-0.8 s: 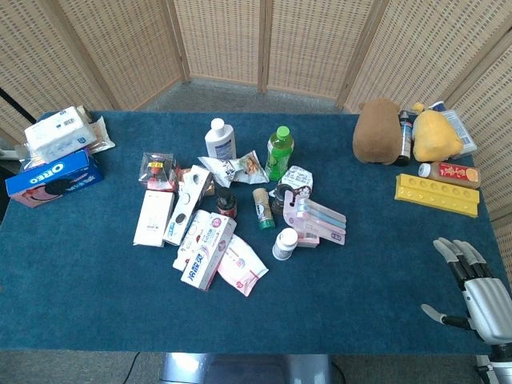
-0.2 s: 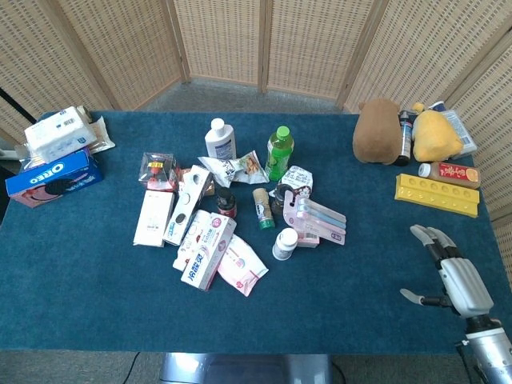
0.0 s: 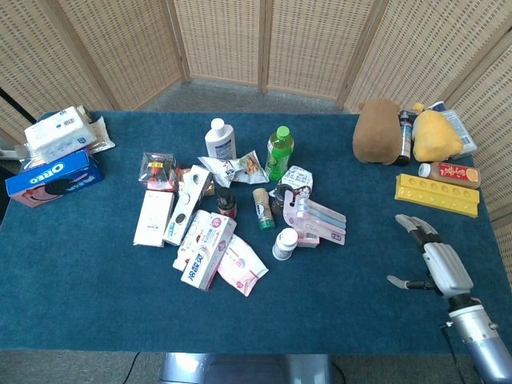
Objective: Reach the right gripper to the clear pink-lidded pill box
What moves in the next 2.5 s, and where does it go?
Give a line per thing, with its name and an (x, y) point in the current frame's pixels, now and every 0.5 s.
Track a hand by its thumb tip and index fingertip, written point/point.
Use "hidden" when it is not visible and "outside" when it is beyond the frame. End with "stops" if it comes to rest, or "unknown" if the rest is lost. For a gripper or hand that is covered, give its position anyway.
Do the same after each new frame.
right robot hand: (388, 278)/(396, 217) (351, 252)/(358, 197) (334, 246)/(340, 193) (321, 242)/(327, 189) (317, 239)/(322, 192) (318, 238)/(320, 199)

